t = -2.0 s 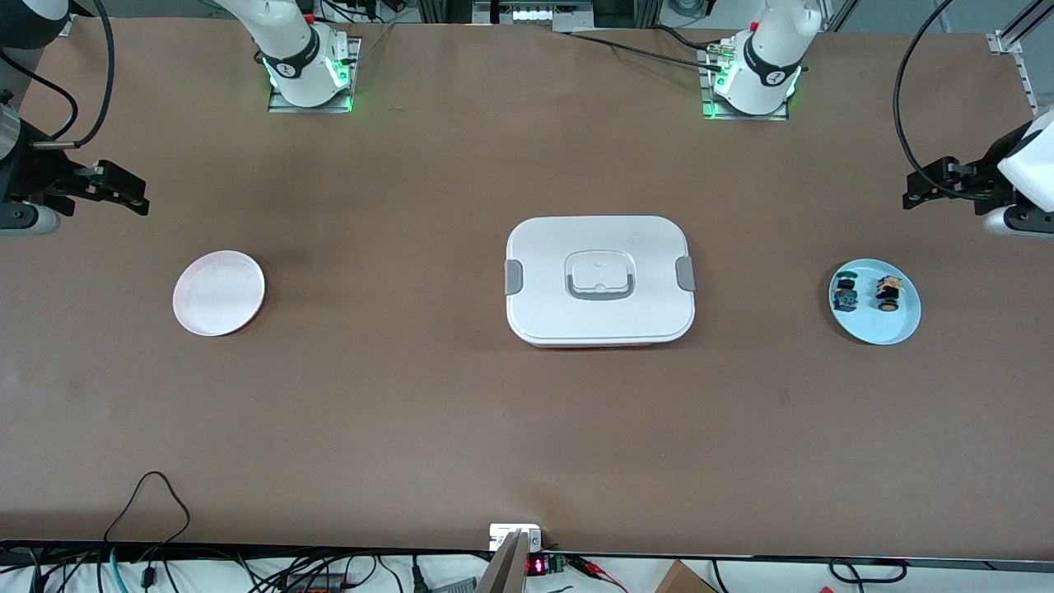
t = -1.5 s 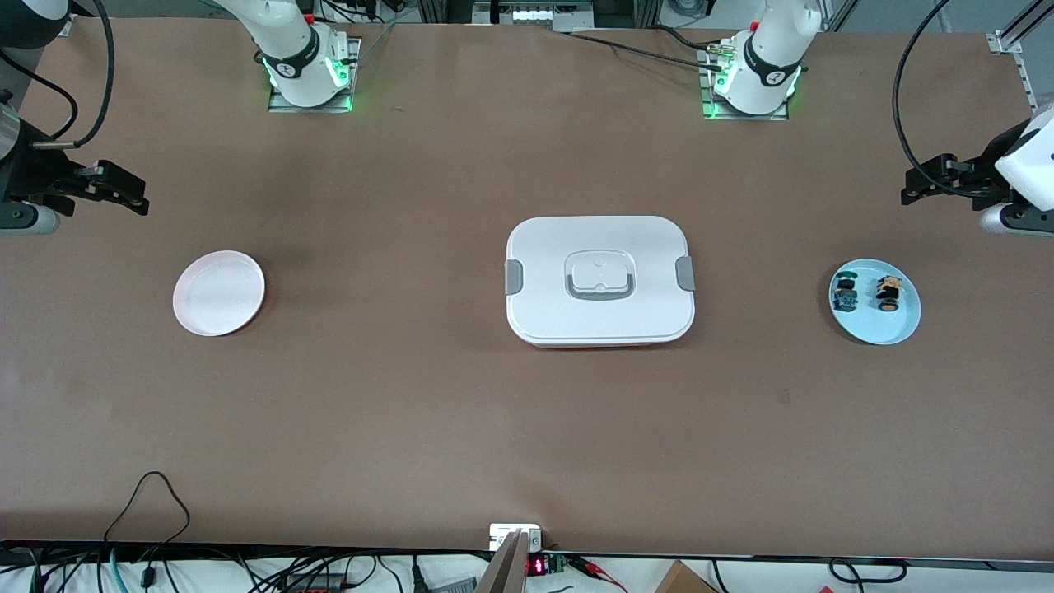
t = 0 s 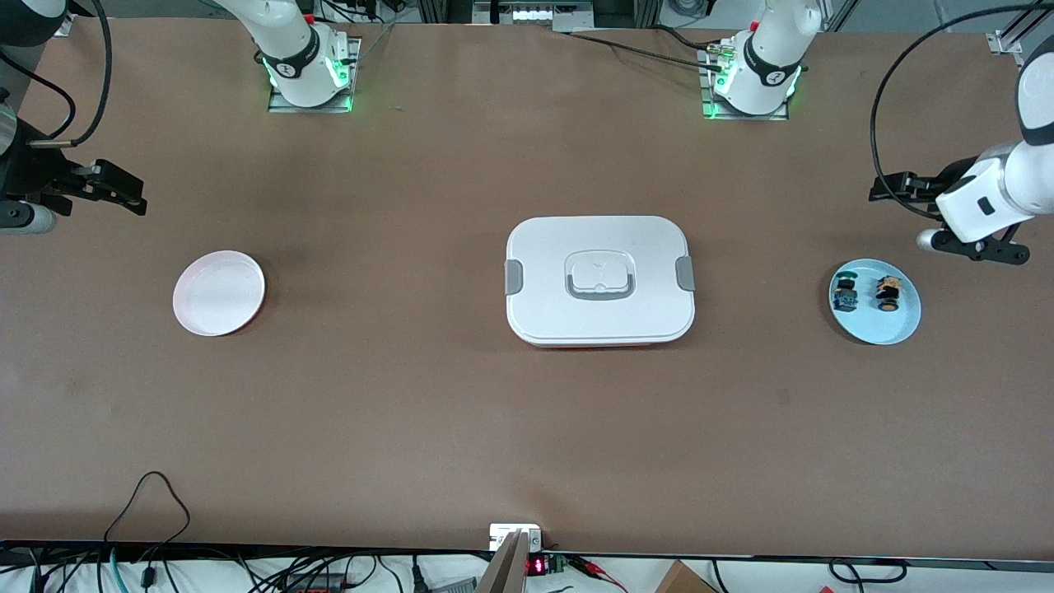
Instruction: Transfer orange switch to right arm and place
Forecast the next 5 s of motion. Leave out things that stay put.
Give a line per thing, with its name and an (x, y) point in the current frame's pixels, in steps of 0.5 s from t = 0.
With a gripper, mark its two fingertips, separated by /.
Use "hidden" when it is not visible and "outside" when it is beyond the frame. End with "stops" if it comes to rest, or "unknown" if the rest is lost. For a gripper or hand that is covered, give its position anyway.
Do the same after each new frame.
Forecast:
robot's left gripper: (873, 196)/(926, 206) (874, 214)/(919, 237) (894, 232)/(914, 275) (906, 254)/(908, 299) (907, 269)/(906, 311) (904, 273)/(903, 314) (905, 273)/(903, 313) (901, 273)/(900, 312) (897, 273)/(895, 313) stops

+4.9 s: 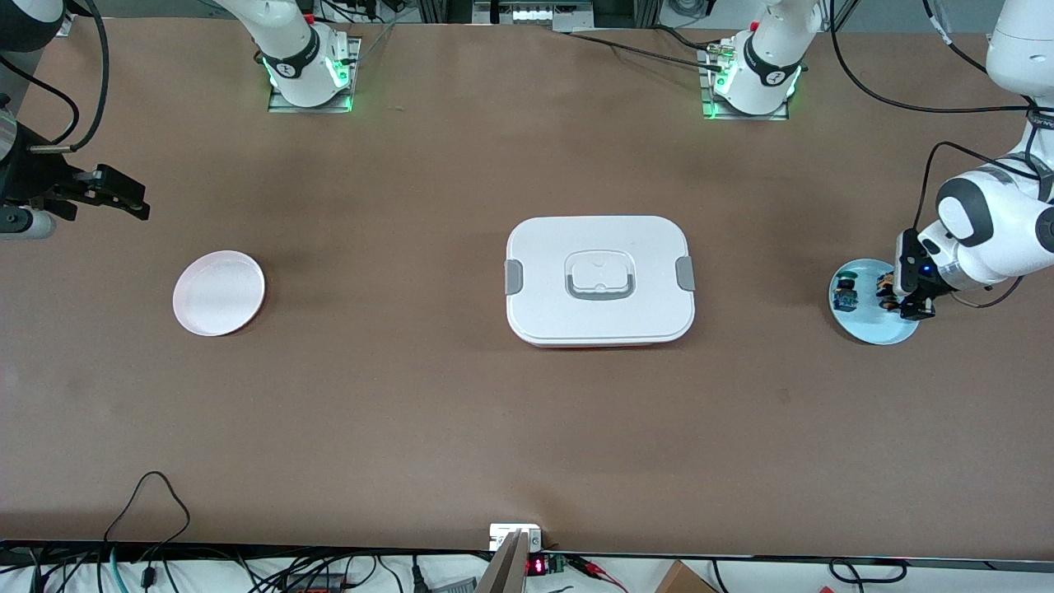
orange and black switch: (888, 293) (889, 292) (889, 289) (862, 280) (804, 256) (743, 234) (690, 201) (611, 196) (605, 194) stops
robot's left gripper: (894, 277)/(893, 310) (890, 280)/(889, 310) (897, 277)/(896, 308) (871, 264)/(866, 298) (819, 234)/(807, 271) (747, 213)/(730, 253) (694, 177)/(676, 223) (615, 171)/(603, 223) (604, 165)/(592, 220) stops
robot's right gripper: (73, 212)/(140, 212) (73, 212)/(140, 212) (72, 212)/(139, 212) (72, 212)/(139, 212) (73, 212)/(139, 212) (178, 213)/(219, 200) (283, 211)/(295, 198) (327, 203)/(320, 201) (373, 196)/(371, 201) (421, 205)/(415, 218) (480, 197)/(476, 212)

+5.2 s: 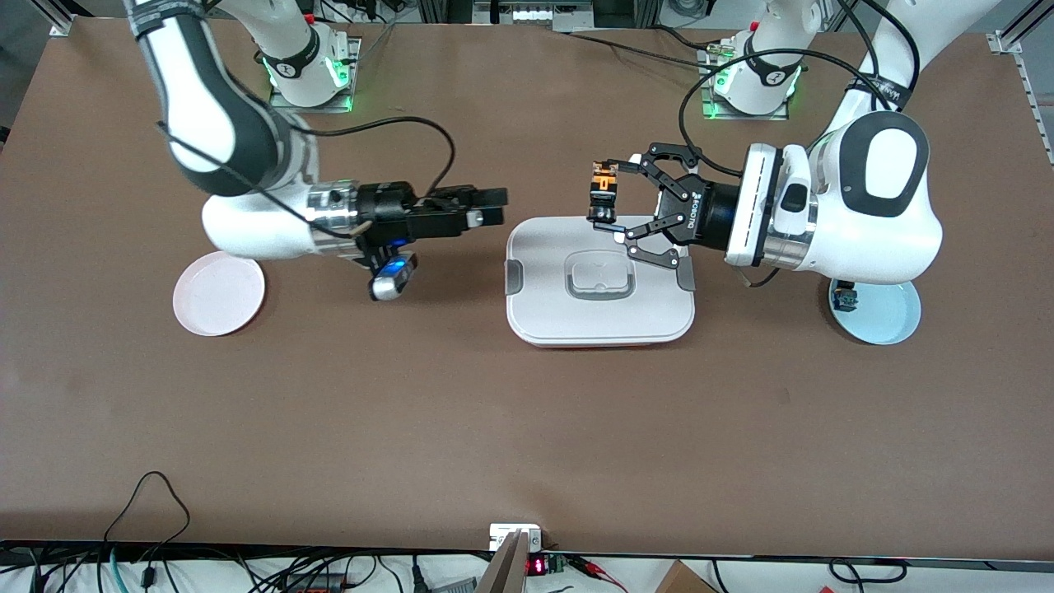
robot's right gripper: (508, 196)/(505, 213) (575, 171)/(581, 184) (577, 171)/(580, 182) (580, 189)/(584, 201) (587, 194)/(592, 205) (601, 186)/(607, 197) (604, 185)/(609, 196) (611, 180)/(617, 189) (610, 192)/(615, 203) (618, 195)/(621, 199) (620, 193)/(623, 195)

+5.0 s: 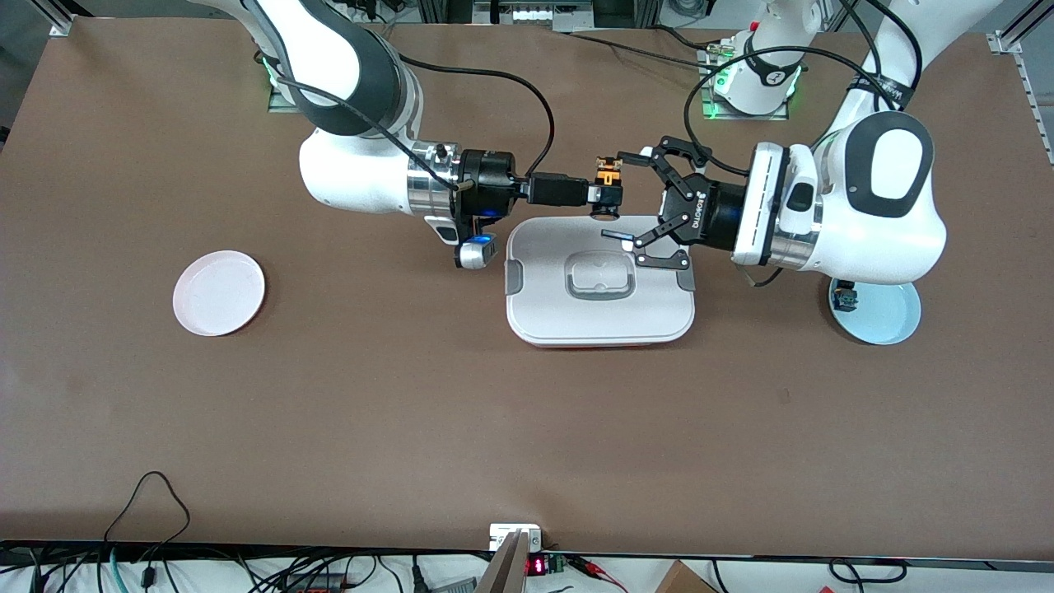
orange and black switch: (606, 188) (600, 194) (538, 221) (441, 226) (375, 224) (308, 222) (246, 234) (217, 254) (217, 276) (218, 286) (219, 287)
robot's left gripper: (616, 160)/(601, 229) (725, 178)/(707, 246) (823, 225)/(806, 284) (928, 259)/(927, 320) (1003, 274)/(1019, 333) (1018, 282)/(1049, 341) (928, 242)/(979, 294) (905, 217)/(968, 245) (886, 235)/(948, 248) (862, 225)/(927, 234) (876, 219)/(942, 227)
robot's right gripper: (620, 193)/(623, 195) (616, 199)/(619, 199) (554, 227)/(553, 227) (453, 227)/(454, 223) (373, 218)/(381, 210) (307, 219)/(319, 205) (240, 248)/(253, 231) (201, 284)/(212, 264) (205, 299)/(213, 280) (208, 302)/(215, 283) (216, 296)/(223, 277)

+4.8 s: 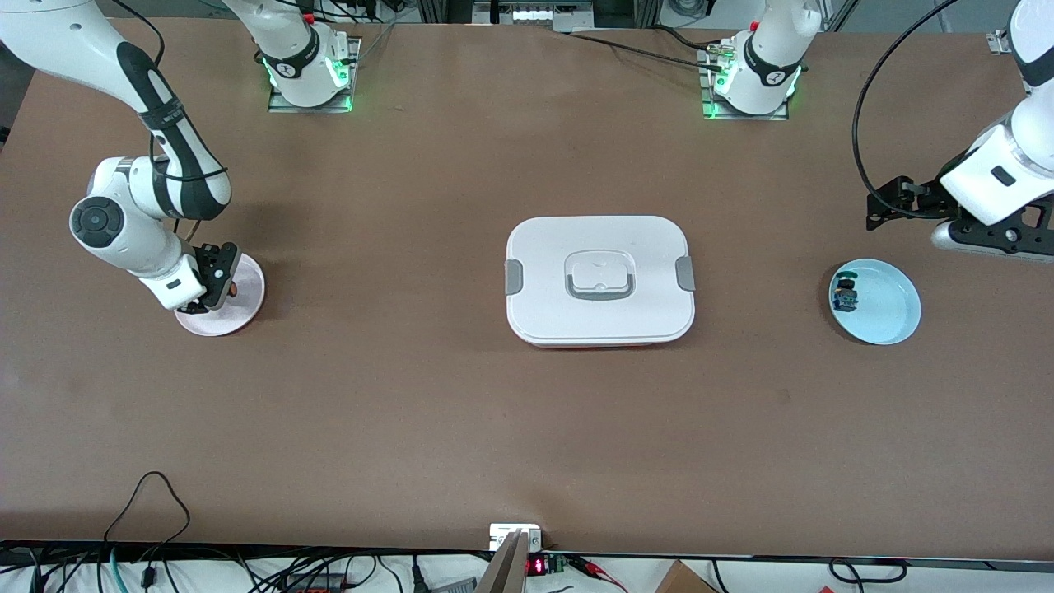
robot's right gripper: (213, 301)/(221, 282) (213, 297)/(221, 276) (171, 322)/(193, 282) (154, 324)/(185, 282) (143, 303)/(184, 268) (139, 241)/(192, 224) (135, 210)/(201, 206) (70, 258)/(141, 262) (63, 254)/(128, 262) (66, 246)/(131, 248) (74, 236)/(138, 240)

